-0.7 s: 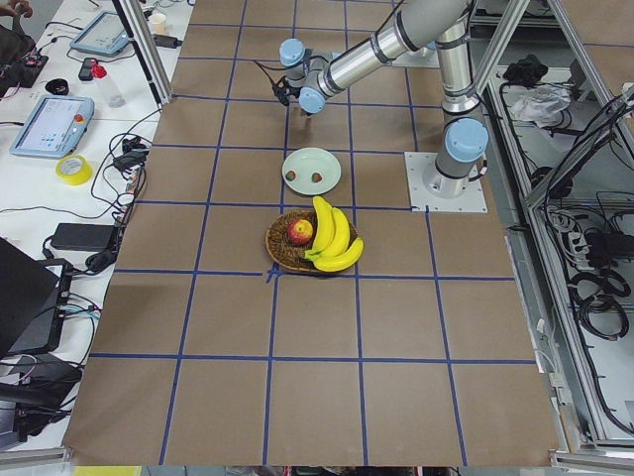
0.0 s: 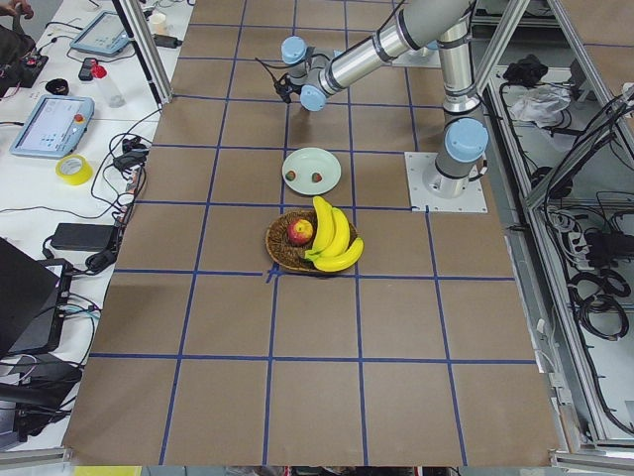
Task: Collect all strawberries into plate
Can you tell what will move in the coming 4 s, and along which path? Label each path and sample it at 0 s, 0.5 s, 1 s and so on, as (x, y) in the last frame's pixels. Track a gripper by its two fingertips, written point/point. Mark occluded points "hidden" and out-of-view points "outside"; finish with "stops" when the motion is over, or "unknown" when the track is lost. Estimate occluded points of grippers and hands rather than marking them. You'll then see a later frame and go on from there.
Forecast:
red strawberry: hidden (296, 117) (300, 134) (303, 154) (303, 165) (300, 169) stops
robot's left gripper: (309, 108)/(304, 102) (301, 113)/(297, 107) (300, 137)/(297, 131) (309, 157)/(305, 152) (310, 165)/(301, 154) (280, 127)/(271, 107) (273, 91)/(272, 70) (288, 79)/(289, 59) (299, 76)/(300, 56)

